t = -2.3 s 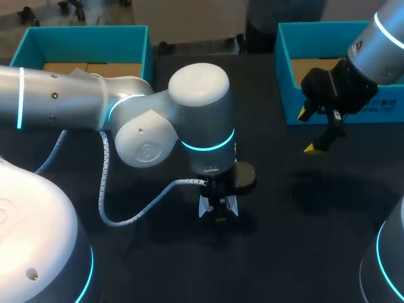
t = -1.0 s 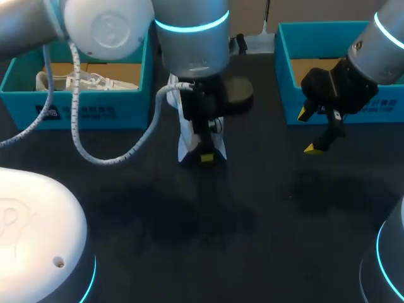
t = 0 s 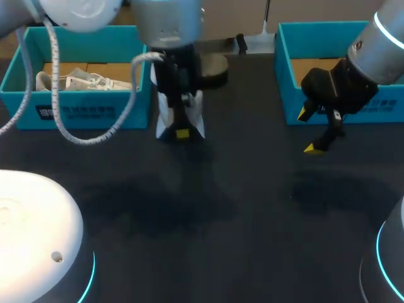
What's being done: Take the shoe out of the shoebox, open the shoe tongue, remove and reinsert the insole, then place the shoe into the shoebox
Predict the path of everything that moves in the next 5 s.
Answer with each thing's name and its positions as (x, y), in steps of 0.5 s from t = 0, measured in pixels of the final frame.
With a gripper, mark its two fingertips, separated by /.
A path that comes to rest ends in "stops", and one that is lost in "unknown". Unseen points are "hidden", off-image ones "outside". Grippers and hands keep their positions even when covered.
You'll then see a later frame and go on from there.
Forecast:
beige and white sneaker: (178, 89) (140, 69) (102, 51) (59, 36) (44, 28) (37, 22) (37, 20) (36, 14) (47, 12) (57, 15) (62, 20)
robot's left gripper: (182, 129)/(183, 135) (139, 104)/(138, 109) (87, 87)/(85, 92) (38, 67)/(36, 72) (20, 58)/(17, 62) (19, 52)/(17, 56) (18, 50)/(15, 54) (16, 39)/(13, 43) (22, 34)/(17, 38) (12, 28)/(5, 29) (11, 30)/(4, 31)

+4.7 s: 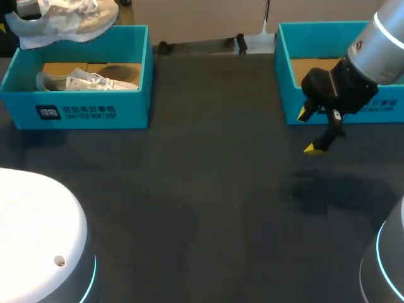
beige and white sneaker: (62, 18) (61, 22) (63, 27) (70, 31) (77, 36) (85, 42) (92, 51) (96, 56) (94, 59) (91, 62) (89, 63)
robot's left gripper: (12, 29)/(5, 29) (10, 29)/(3, 29) (6, 26)/outside (6, 23)/outside (23, 34)/(17, 33) (40, 45)/(35, 45) (52, 58)/(46, 58) (57, 62)/(52, 62) (55, 64)/(50, 64) (47, 66)/(42, 66) (51, 65)/(36, 63)

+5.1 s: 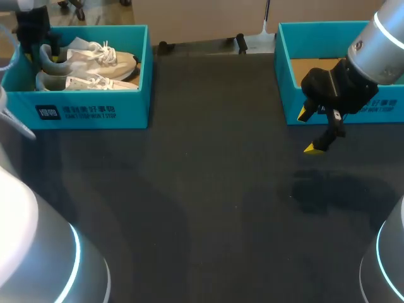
robot's left gripper: (53, 62)/(34, 60) (53, 42)/(24, 41) (48, 40)/(19, 40) (44, 53)/(13, 51) (40, 69)/(8, 67) (37, 72)/(5, 69) (45, 75)/(15, 71) (52, 81)/(24, 78) (53, 89)/(28, 87) (52, 96)/(36, 94) (48, 97)/(39, 95)

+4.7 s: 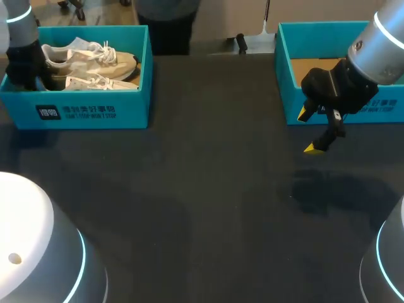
white sneaker with black logo: (87, 90) (86, 89) (76, 73) (66, 57) (54, 39) (48, 30) (52, 29) (66, 39) (86, 55) (115, 78) (150, 109)
robot's left gripper: (51, 96)/(38, 95) (46, 96)/(39, 95) (40, 84)/(33, 83) (22, 63)/(15, 61) (2, 41)/outside outside outside (8, 42)/outside (28, 64)/(18, 64) (56, 86)/(46, 86) (88, 117)/(78, 117)

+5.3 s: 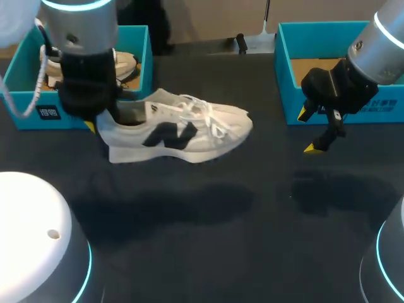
white sneaker with black logo: (173, 128) (195, 143) (196, 141) (200, 145) (213, 160) (217, 174) (220, 188) stops
robot's left gripper: (109, 131)/(98, 130) (130, 144)/(120, 143) (131, 143)/(121, 142) (138, 147)/(128, 146) (155, 162)/(146, 161) (161, 176)/(153, 176) (166, 190)/(158, 189) (172, 189)/(159, 187) (185, 176)/(152, 176) (173, 150)/(141, 163) (154, 141)/(127, 166)

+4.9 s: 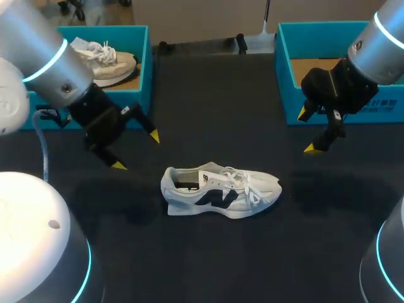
robot's left gripper: (155, 142)/(127, 166) (145, 150)/(120, 178) (128, 152)/(113, 184) (120, 156)/(116, 186) (130, 168)/(129, 197) (155, 177)/(155, 203) (168, 177)/(168, 204) (173, 176)/(173, 204) (173, 176)/(174, 204) (180, 178)/(179, 206) (184, 181)/(183, 209)

